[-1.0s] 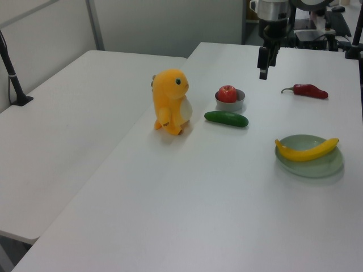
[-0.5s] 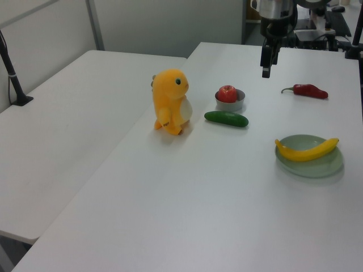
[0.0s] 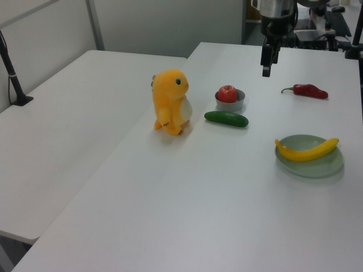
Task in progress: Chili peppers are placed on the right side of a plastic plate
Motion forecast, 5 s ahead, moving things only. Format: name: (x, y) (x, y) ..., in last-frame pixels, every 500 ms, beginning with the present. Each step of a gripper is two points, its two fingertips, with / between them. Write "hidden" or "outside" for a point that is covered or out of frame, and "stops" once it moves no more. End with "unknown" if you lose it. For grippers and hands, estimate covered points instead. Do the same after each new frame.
red chili pepper: (308, 91) (308, 91) (308, 91) (308, 91) (308, 91) (308, 90) (309, 90) (304, 92) (301, 101) (300, 116) (304, 127)
gripper: (274, 64)/(267, 77) (275, 66)/(268, 78) (282, 67)/(274, 79) (303, 52)/(294, 63) (315, 63)/(308, 75) (314, 76)/(309, 89) (312, 86)/(309, 95) (307, 90)/(305, 96) (304, 101)/(303, 106) (303, 119)/(302, 125) (306, 125)/(306, 131)

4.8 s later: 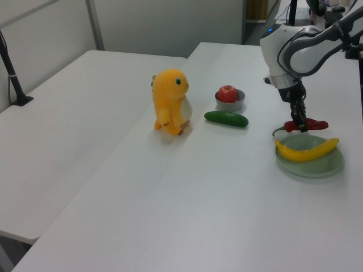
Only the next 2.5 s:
gripper: (306, 125)/(305, 131) (307, 119)/(306, 131) (289, 92)/(283, 105) (280, 62)/(269, 72) (278, 65)/(267, 74) (276, 71)/(266, 81)

